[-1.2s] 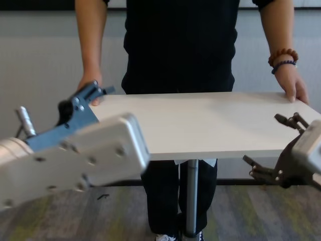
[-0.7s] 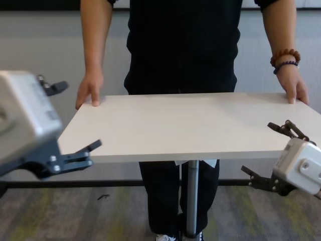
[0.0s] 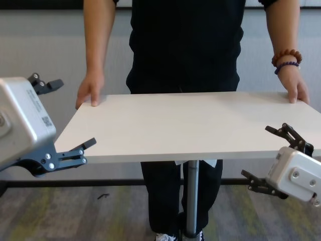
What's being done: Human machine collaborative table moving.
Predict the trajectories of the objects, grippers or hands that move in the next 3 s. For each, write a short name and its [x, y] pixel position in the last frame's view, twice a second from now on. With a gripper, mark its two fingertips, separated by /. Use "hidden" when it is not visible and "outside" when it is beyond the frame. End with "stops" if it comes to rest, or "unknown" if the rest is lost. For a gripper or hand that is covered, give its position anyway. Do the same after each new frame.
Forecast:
left gripper: [62, 82]/[95, 141] [63, 84]/[96, 142] [63, 85]/[97, 142] [53, 75]/[91, 135] [40, 70]/[85, 132] [39, 74]/[84, 137] [40, 74]/[85, 137]
right gripper: [266, 128]/[242, 172] [258, 118]/[228, 153] [250, 109]/[215, 137] [251, 115]/[212, 139] [248, 116]/[207, 140] [250, 109]/[207, 136] [250, 109]/[206, 136]

